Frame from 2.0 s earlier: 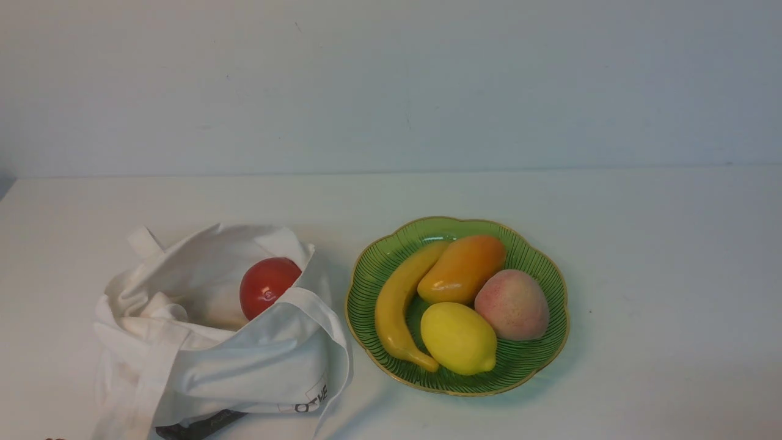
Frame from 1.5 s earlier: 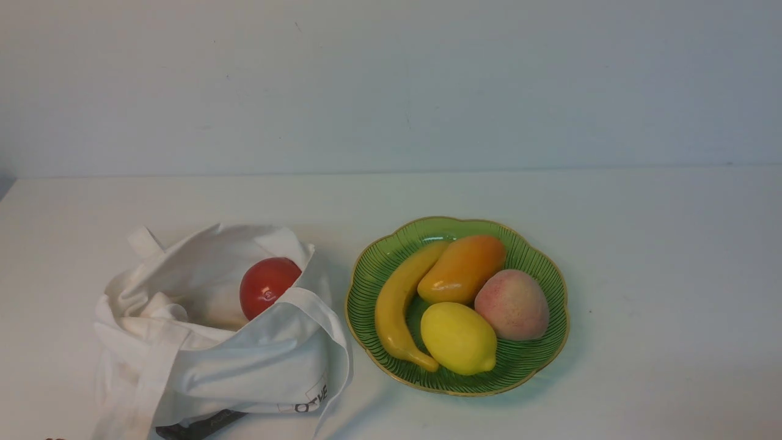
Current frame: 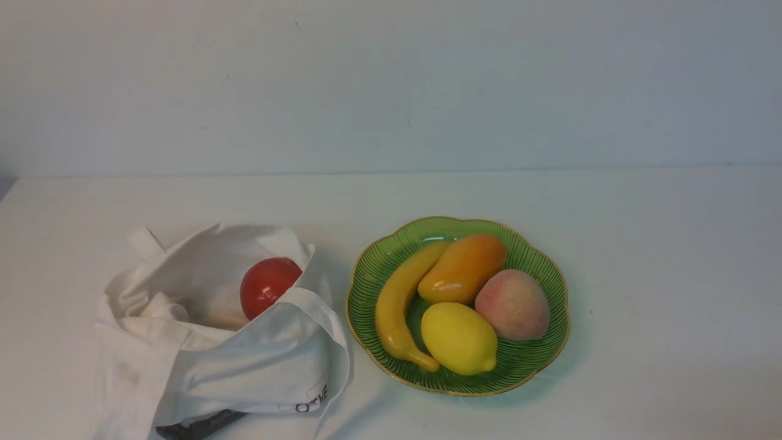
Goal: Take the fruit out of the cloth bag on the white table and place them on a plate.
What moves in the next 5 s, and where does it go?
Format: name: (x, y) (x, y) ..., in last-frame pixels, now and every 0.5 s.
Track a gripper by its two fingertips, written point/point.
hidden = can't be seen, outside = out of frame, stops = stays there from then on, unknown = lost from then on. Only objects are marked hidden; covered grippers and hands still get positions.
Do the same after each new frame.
red apple: (272, 290) (272, 290) (272, 290) (272, 290) (272, 290) (272, 292) (263, 283) (257, 250) (312, 222) (422, 246) (419, 273)
robot's left gripper: outside (170, 277)/(170, 277) (226, 263)/(226, 263) (237, 246)/(263, 248) (239, 271)/(291, 270) (245, 279)/(297, 275) (251, 284)/(296, 281) (209, 224)/(260, 229) (306, 207)/(360, 218) (396, 225)/(447, 235) (395, 258)/(443, 268)

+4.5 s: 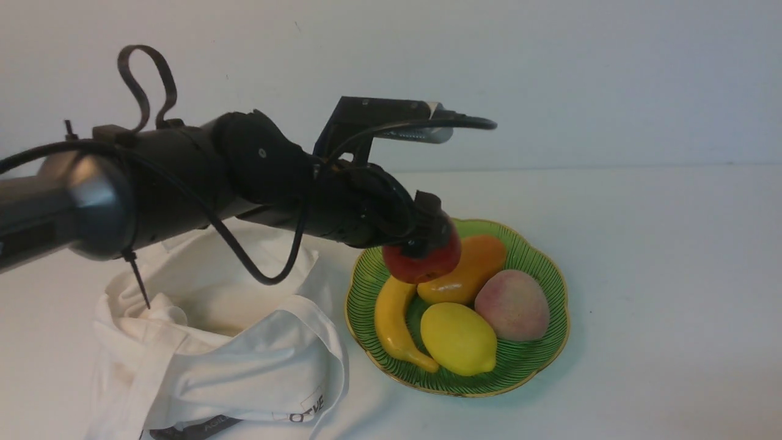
red apple: (422, 246) (419, 273) (424, 293) (428, 301) stops
yellow lemon: (458, 339) (460, 342) (467, 352) stops
robot's left gripper: (396, 225)/(447, 235) (395, 258)/(443, 268) (391, 232)/(449, 245) (296, 53)/(302, 55) outside outside outside outside outside stops

